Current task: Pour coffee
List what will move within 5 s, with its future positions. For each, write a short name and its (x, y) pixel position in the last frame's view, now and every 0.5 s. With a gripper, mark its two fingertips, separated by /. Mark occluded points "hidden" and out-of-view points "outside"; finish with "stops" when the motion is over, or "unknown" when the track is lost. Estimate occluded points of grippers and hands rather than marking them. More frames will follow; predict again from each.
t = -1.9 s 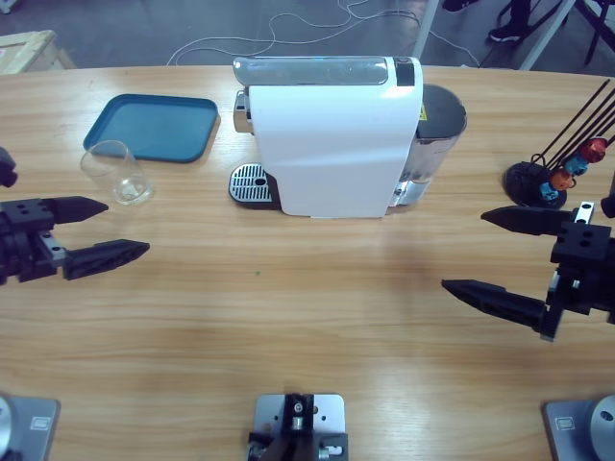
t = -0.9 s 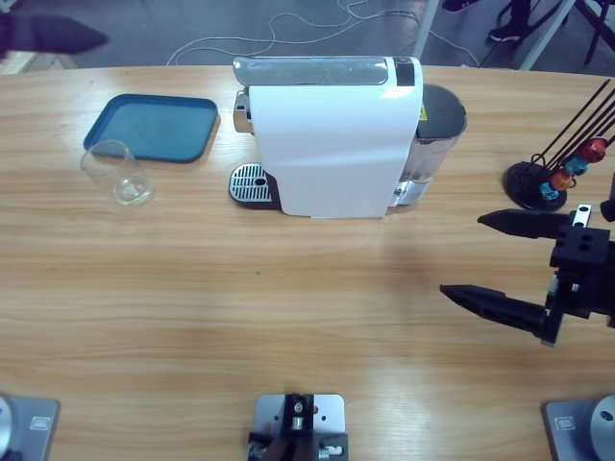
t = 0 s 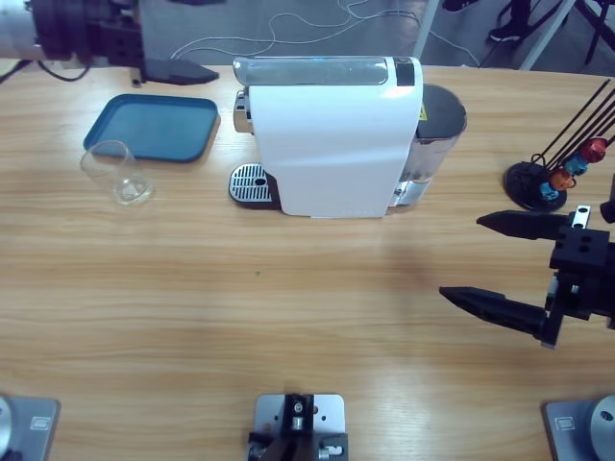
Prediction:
chrome coffee machine lid: (310, 71) (310, 70) (331, 54) (382, 13) stops
left gripper: (229, 0)/(219, 76) (240, 19)/(233, 73) (246, 30)/(241, 71) outside (0, 34)/(80, 69) (0, 177)/(51, 208) (9, 185)/(59, 217) (15, 190)/(64, 222) stops
right gripper: (476, 221)/(439, 289) (476, 221)/(439, 289) (475, 221)/(439, 290) (475, 223)/(439, 293) (613, 117)/(589, 141) (613, 123)/(596, 145) (609, 127)/(585, 149) (602, 130)/(577, 150) (595, 129)/(578, 149) (593, 127)/(580, 147) (595, 131)/(571, 147)

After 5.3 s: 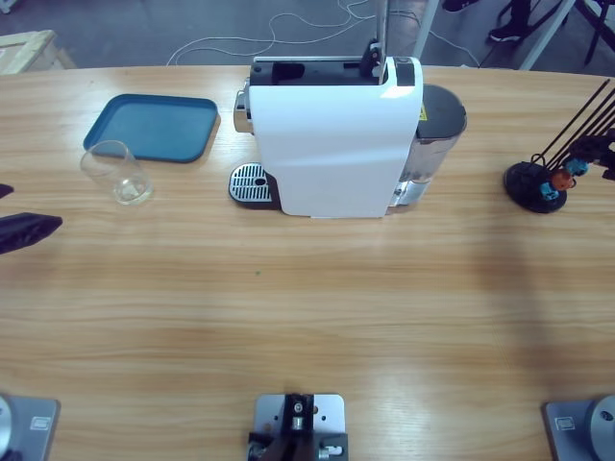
red coffee capsule: (589, 149) (593, 148) (606, 142) hidden (319, 75) (270, 59) (278, 45) (282, 61) (282, 61) (284, 69) hidden
right gripper: (594, 134)/(569, 148) (590, 135)/(577, 154) (607, 125)/(596, 143) outside (327, 58)/(320, 106) (278, 46)/(278, 83) (285, 40)/(286, 67) (287, 53)/(291, 82) (288, 52)/(292, 80) (290, 43)/(287, 83) (272, 17)/(261, 66)

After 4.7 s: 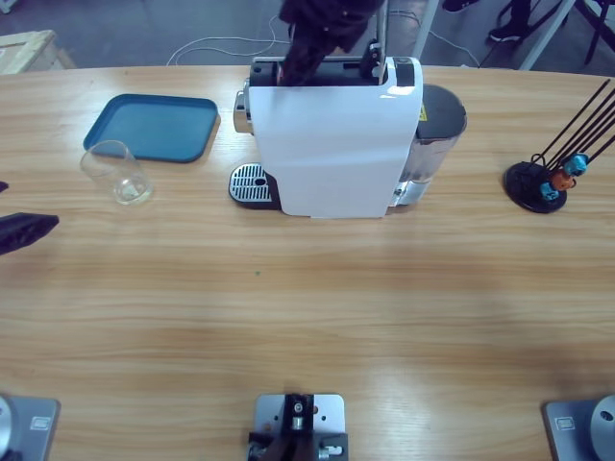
chrome coffee machine lid: (382, 13) (382, 13) (382, 13) (380, 13) (373, 13) (334, 36) (310, 52) (310, 61) (310, 69) stops
left gripper: (9, 185)/(60, 219) (9, 185)/(59, 219) (9, 186)/(58, 219) (10, 186)/(58, 219) (10, 186)/(58, 219) (8, 185)/(59, 220) (15, 176)/(62, 206) (34, 153)/(66, 173) (52, 131)/(69, 139) (109, 146)/(123, 153) (129, 163)/(148, 172)
right gripper: (291, 38)/(283, 85) (260, 2)/(247, 53) outside outside outside outside (229, 4)/(263, 30) (293, 2)/(302, 29) (357, 0)/(340, 27) (548, 94)/(474, 177) (544, 111)/(474, 191)

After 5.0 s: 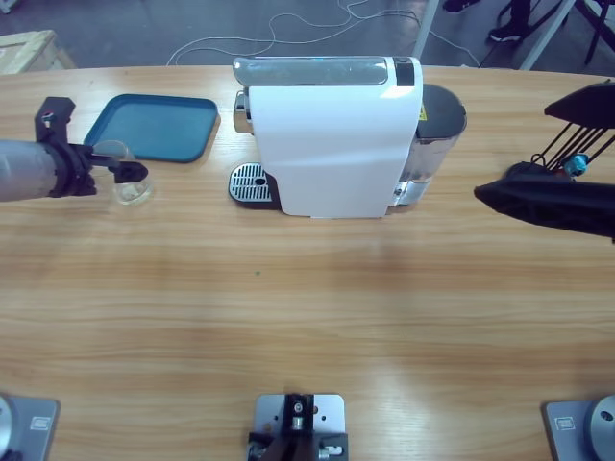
clear glass cup: (117, 173) (117, 173) (135, 171) (153, 165) (204, 156) (236, 156) stops
left gripper: (129, 163)/(148, 172) (132, 175)/(154, 183) (142, 167)/(172, 175) (153, 156)/(191, 166) (198, 147)/(235, 163) (219, 148)/(255, 168) (177, 159)/(218, 185) (135, 170)/(182, 202) (39, 178)/(90, 217) (17, 176)/(57, 212) (0, 175)/(32, 208)
right gripper: (544, 111)/(474, 191) (540, 119)/(471, 200) (539, 117)/(469, 197) (539, 115)/(468, 194) (546, 126)/(477, 204) (556, 121)/(488, 198) (553, 96)/(485, 170) (550, 71)/(482, 143) (514, 0)/(460, 47) (443, 0)/(427, 52) (386, 0)/(400, 55)

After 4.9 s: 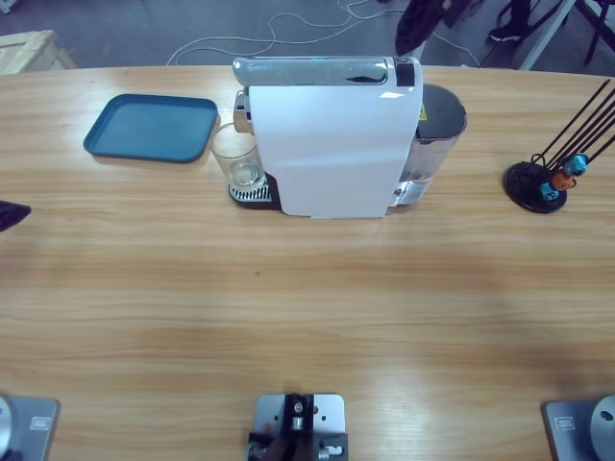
left gripper: (0, 175)/(32, 208) (0, 174)/(32, 208) (0, 174)/(32, 207) (0, 174)/(34, 208) (0, 176)/(40, 209) (5, 175)/(56, 209) (12, 170)/(66, 206) (27, 169)/(76, 208) (37, 172)/(84, 213) (34, 171)/(81, 214) (29, 169)/(76, 214)
right gripper: (386, 0)/(400, 56) (384, 2)/(403, 55) (381, 8)/(404, 56) (394, 9)/(418, 41) (421, 0)/(443, 16) (542, 0)/(516, 30) (608, 85)/(555, 139) (599, 177)/(549, 247) (592, 186)/(543, 255) (582, 189)/(532, 258) (571, 192)/(521, 260)

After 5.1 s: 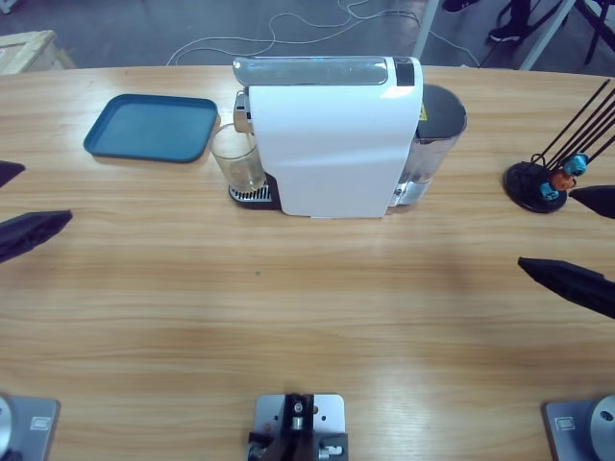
clear glass cup: (238, 158) (238, 158) (238, 158) (238, 158) (238, 158) (238, 158) (238, 158) (239, 158) (136, 118) (140, 119) (145, 119)
left gripper: (26, 167)/(73, 213) (31, 165)/(77, 210) (44, 166)/(89, 209) (70, 169)/(113, 214) (120, 163)/(161, 203) (187, 149)/(225, 182) (233, 142)/(266, 171) (237, 138)/(263, 161) (133, 102)/(165, 114) (136, 104)/(166, 113) (144, 111)/(170, 122)
right gripper: (568, 193)/(518, 260) (564, 195)/(513, 261) (561, 197)/(509, 262) (561, 197)/(509, 262) (560, 198)/(509, 263) (559, 200)/(508, 266) (558, 202)/(507, 267) (556, 204)/(504, 269) stops

